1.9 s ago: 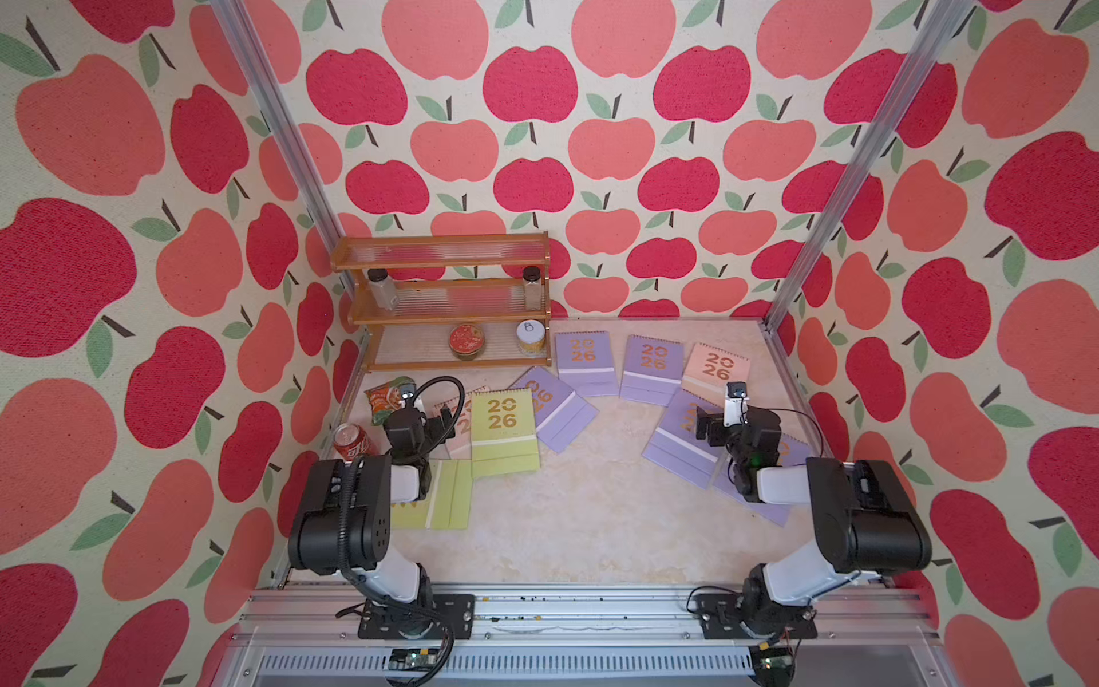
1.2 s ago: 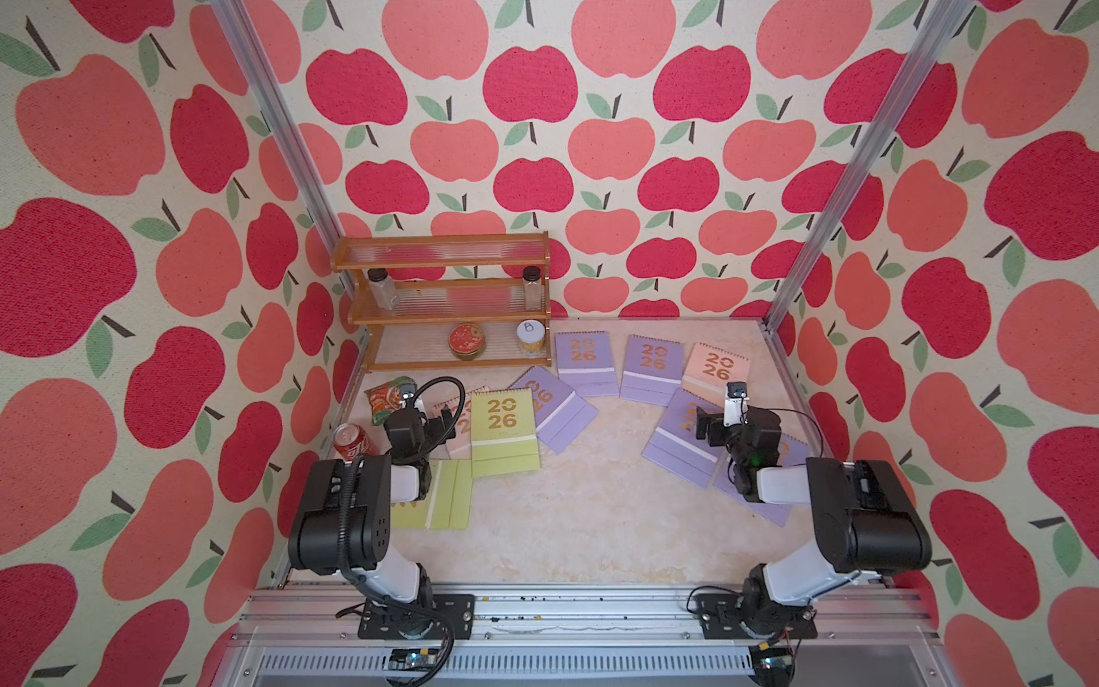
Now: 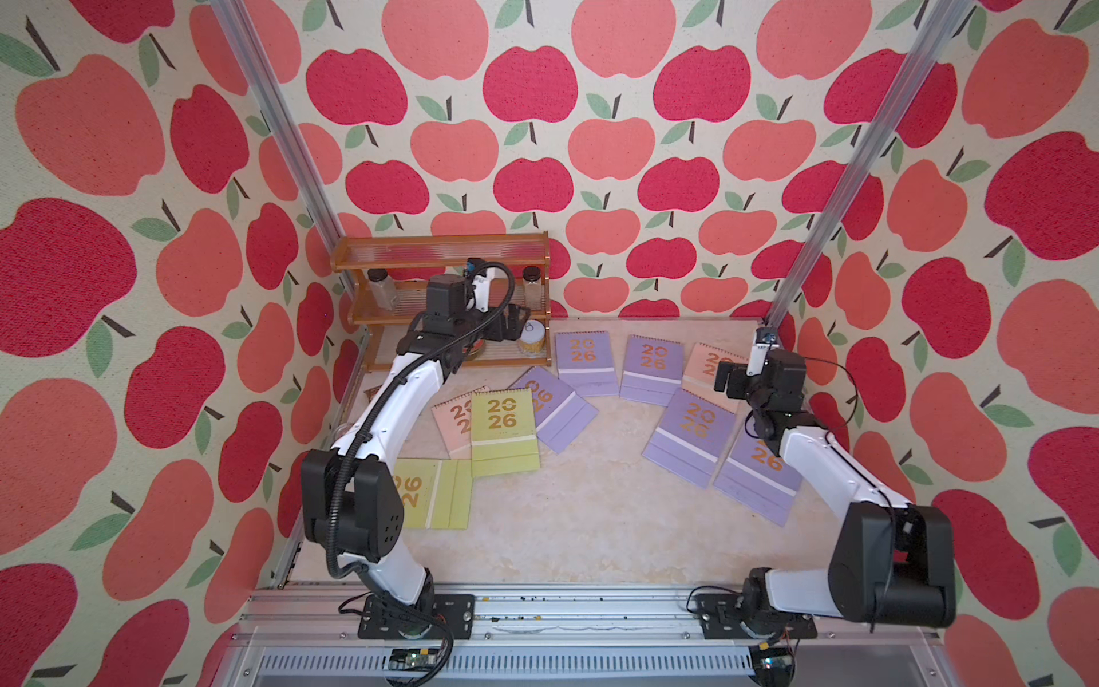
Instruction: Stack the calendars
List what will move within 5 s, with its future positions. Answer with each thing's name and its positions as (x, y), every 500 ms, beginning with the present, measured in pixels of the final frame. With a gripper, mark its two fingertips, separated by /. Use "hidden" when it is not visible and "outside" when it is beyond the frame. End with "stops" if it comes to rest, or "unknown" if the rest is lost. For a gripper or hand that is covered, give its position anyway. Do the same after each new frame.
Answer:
robot's left gripper: (485, 309)/(523, 313) (653, 397)/(682, 405) (684, 411)/(712, 418) (697, 425)/(724, 429) (708, 434)/(735, 437) (719, 450)/(746, 452) (702, 433)/(729, 433) (697, 423)/(725, 425) (676, 382)/(705, 387) (677, 401)/(707, 406) (686, 411)/(715, 415)
robot's right gripper: (722, 366)/(767, 370) (782, 403)/(822, 432) (778, 458)/(812, 493) (775, 449)/(803, 478) (766, 443)/(795, 468) (757, 441)/(787, 463) (753, 441)/(785, 463) (764, 439)/(798, 463) (757, 394)/(791, 414) (733, 390)/(765, 405) (726, 403)/(757, 418)

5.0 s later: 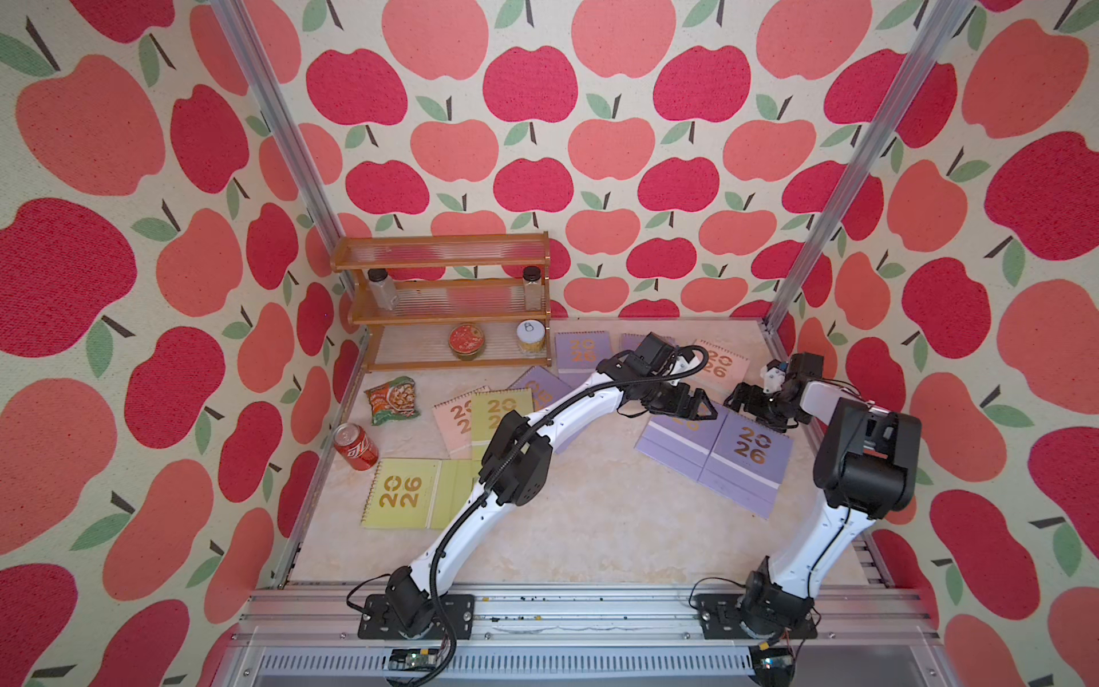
purple 2026 calendar: (749, 462) (745, 481) (745, 481) (745, 481) (752, 484) (752, 477) (752, 469) (748, 463) (747, 456) (747, 453) (744, 425)
robot's left gripper: (686, 411)/(716, 416) (695, 432)/(725, 437) (704, 451)/(734, 457) (710, 452)/(739, 457) (720, 465)/(750, 469) (719, 461)/(748, 462) (717, 459)/(746, 460) (714, 456)/(742, 454) (718, 457)/(745, 455) (719, 458)/(745, 455) (697, 395)/(724, 391)
robot's right gripper: (726, 403)/(757, 419) (742, 413)/(778, 431) (769, 441)/(805, 470) (761, 458)/(793, 490) (759, 461)/(790, 493) (763, 453)/(787, 479) (769, 437)/(790, 460) (770, 442)/(784, 458) (755, 437)/(763, 447) (757, 444)/(761, 448) (769, 416)/(772, 419)

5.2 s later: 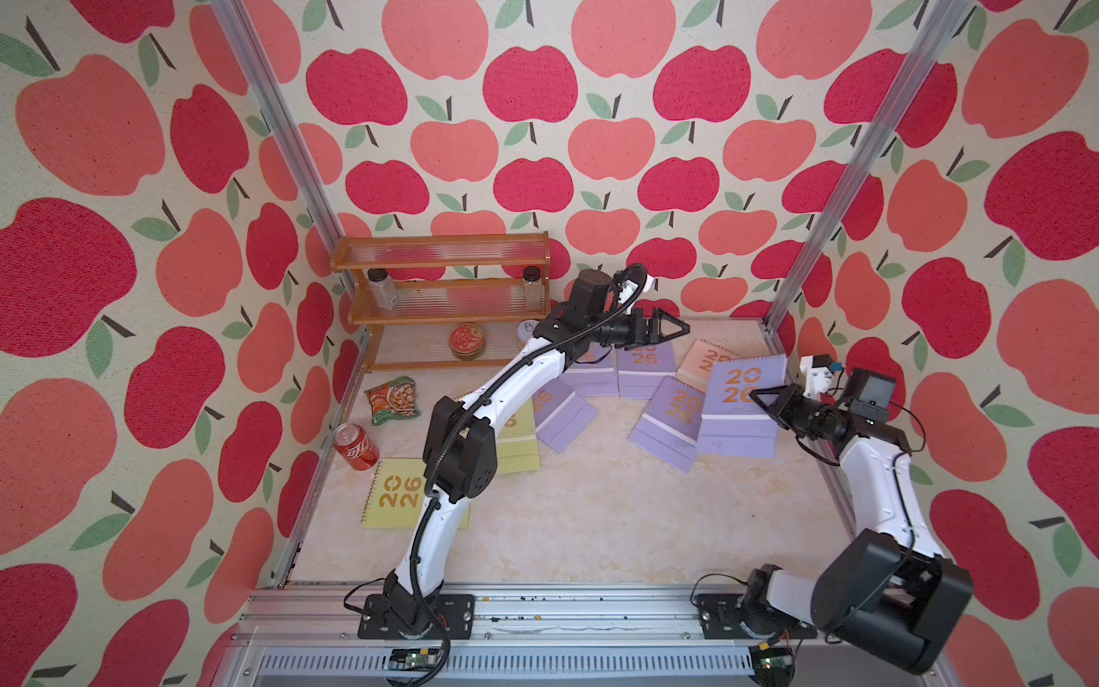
purple 2026 calendar: (742, 405) (671, 368) (618, 378) (618, 378) (594, 384) (590, 391) (595, 395) (599, 412) (603, 450) (603, 493) (601, 503)
robot's left gripper: (665, 337)/(689, 331) (595, 372)/(615, 362) (596, 370)/(614, 361) (595, 369)/(598, 367) (573, 369)/(575, 368) (572, 378)/(573, 378) (581, 381)/(582, 381) (581, 385)/(582, 385) (541, 374)/(552, 370) stops
robot's right gripper: (753, 394)/(755, 396) (681, 356)/(682, 357) (626, 365)/(627, 366) (625, 364)/(626, 365) (633, 366)/(642, 370) (633, 375)/(638, 375) (622, 376)/(623, 375) (620, 380)/(620, 380) (620, 425)/(621, 426) (616, 473)/(618, 475) (616, 478)/(618, 480)

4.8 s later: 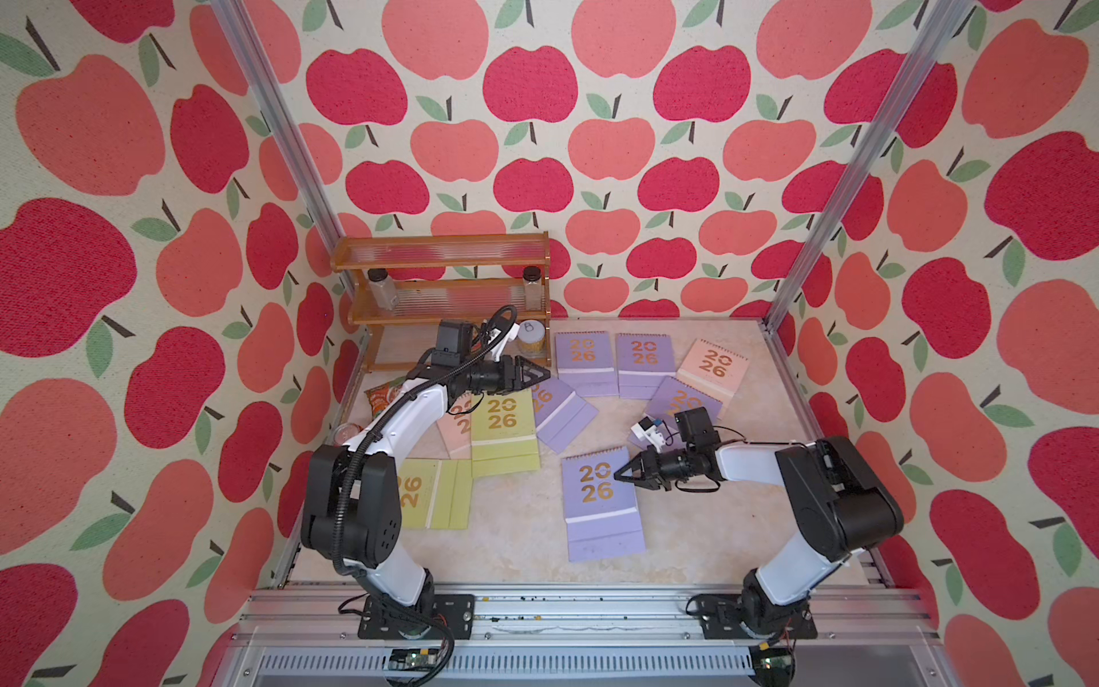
robot's left gripper: (537, 378)/(548, 374) (537, 380)/(548, 377) (537, 381)/(548, 377) (540, 382)/(551, 379) (545, 385)/(561, 381) (622, 388)/(646, 392) (626, 388)/(653, 393) (633, 393)/(659, 394) (649, 405)/(675, 407) stops
robot's right gripper: (616, 477)/(618, 479) (617, 479)/(620, 481) (620, 476)/(622, 478) (623, 469)/(633, 476) (641, 456)/(672, 468) (717, 422)/(751, 444) (716, 420)/(744, 442) (701, 418)/(725, 438) (692, 405)/(714, 424) (691, 406)/(706, 421) (696, 424)/(705, 434)

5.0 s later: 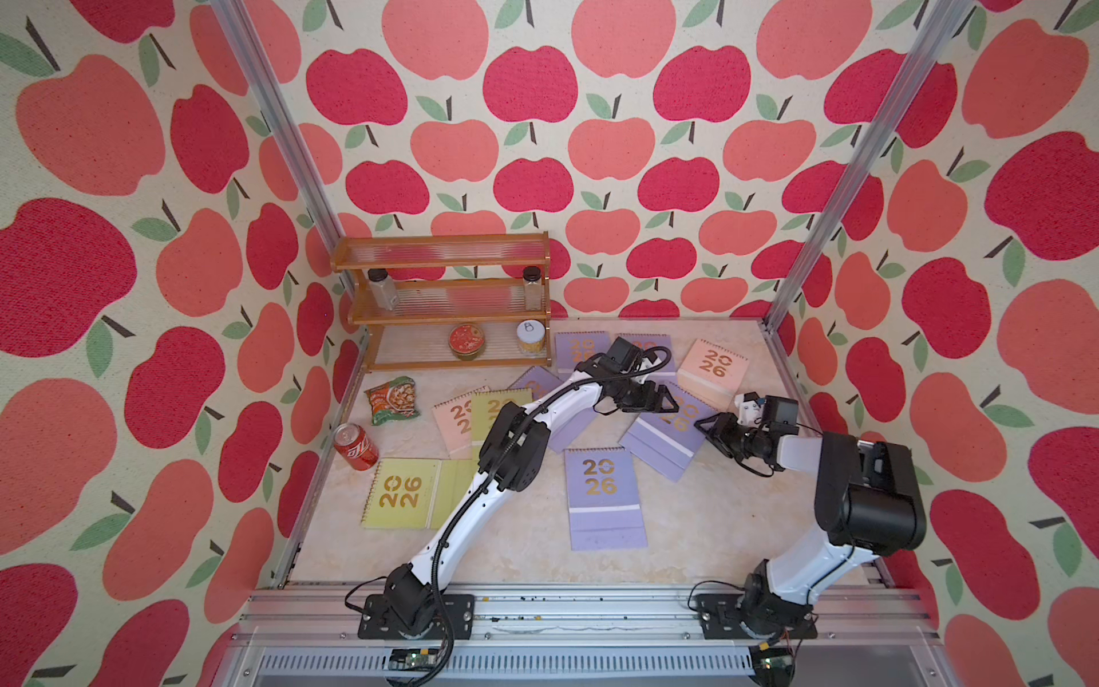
purple 2026 calendar: (670, 429) (680, 435) (658, 416) (635, 398) (613, 380) (612, 383) (611, 400) (607, 459) (598, 488) stops
robot's left gripper: (655, 409)/(678, 409) (664, 413)/(666, 413) (654, 397)/(655, 396) (602, 327)/(603, 325) (589, 362)/(590, 361) (588, 364)/(589, 363) (577, 375)/(590, 365) (536, 358)/(556, 351) (539, 366)/(559, 359) stops
robot's right gripper: (696, 424)/(705, 434) (702, 423)/(712, 435) (719, 395)/(734, 412) (709, 368)/(718, 377) (654, 356)/(658, 359) (635, 360)/(636, 361) (634, 370)/(634, 371) (626, 441)/(628, 443) (613, 468)/(615, 470) stops

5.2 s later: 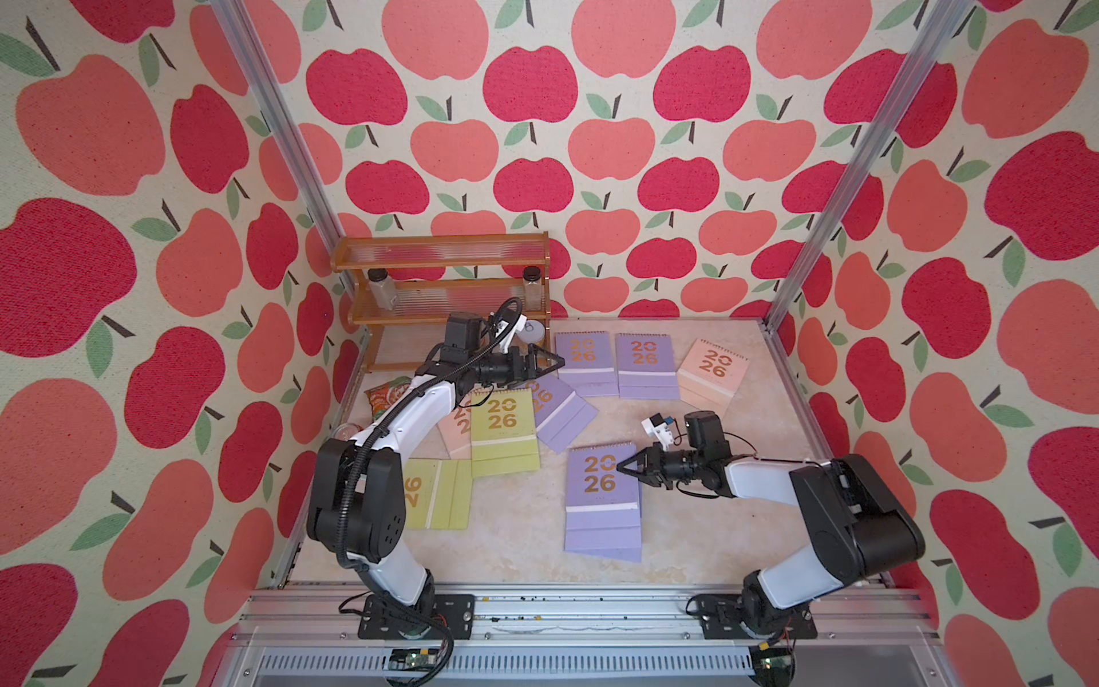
robot's left gripper: (542, 371)/(562, 363) (539, 377)/(561, 369) (542, 412)/(571, 408) (554, 455)/(587, 452) (569, 460)/(601, 456) (573, 460)/(605, 454) (573, 455)/(605, 451) (605, 330)/(637, 334) (635, 347)/(656, 339) (646, 351)/(668, 345) (651, 367)/(674, 360)
robot's right gripper: (619, 468)/(621, 471) (625, 472)/(640, 482) (646, 472)/(671, 481) (631, 469)/(655, 477) (621, 461)/(644, 470) (619, 458)/(641, 469) (623, 454)/(646, 466) (705, 392)/(728, 408) (741, 373)/(762, 392) (736, 341)/(756, 357) (721, 328)/(743, 339)

